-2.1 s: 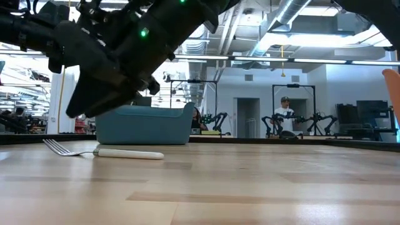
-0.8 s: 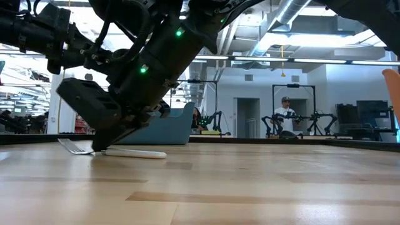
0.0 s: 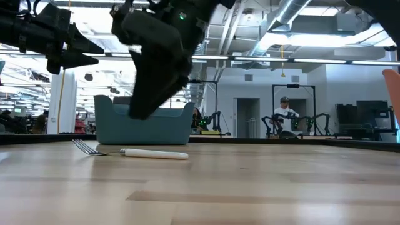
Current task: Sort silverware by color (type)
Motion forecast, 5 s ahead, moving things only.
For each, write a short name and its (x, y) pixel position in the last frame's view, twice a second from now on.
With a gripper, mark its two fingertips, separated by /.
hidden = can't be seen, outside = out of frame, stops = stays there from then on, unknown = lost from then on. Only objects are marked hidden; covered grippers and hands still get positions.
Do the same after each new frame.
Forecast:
white-handled fork: (132, 153) (132, 153) (132, 153) (134, 153) (136, 153) (147, 147) (103, 83) (58, 17) hidden hidden hidden
right gripper: (131, 117)/(143, 119) (126, 130)/(138, 130) (115, 138)/(129, 137) (114, 146)/(126, 145) (120, 154)/(127, 153) (131, 149)/(136, 148) (90, 78)/(96, 78) outside outside outside outside

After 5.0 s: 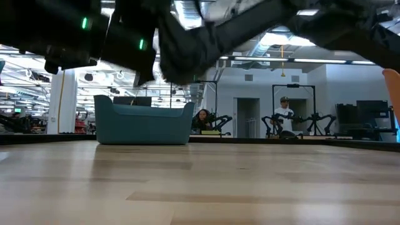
left gripper: (103, 55)/(97, 63) (103, 55)/(97, 63) (103, 55)/(97, 63) (103, 54)/(97, 63) (103, 54)/(97, 63) (103, 52)/(98, 62) (104, 51)/(100, 61) (104, 49)/(101, 60) (107, 51)/(106, 63) (107, 57)/(106, 69) (107, 57)/(107, 69)
right gripper: outside outside outside outside outside outside outside outside (319, 23)/(312, 34) (316, 44)/(308, 56) (315, 52)/(308, 63)

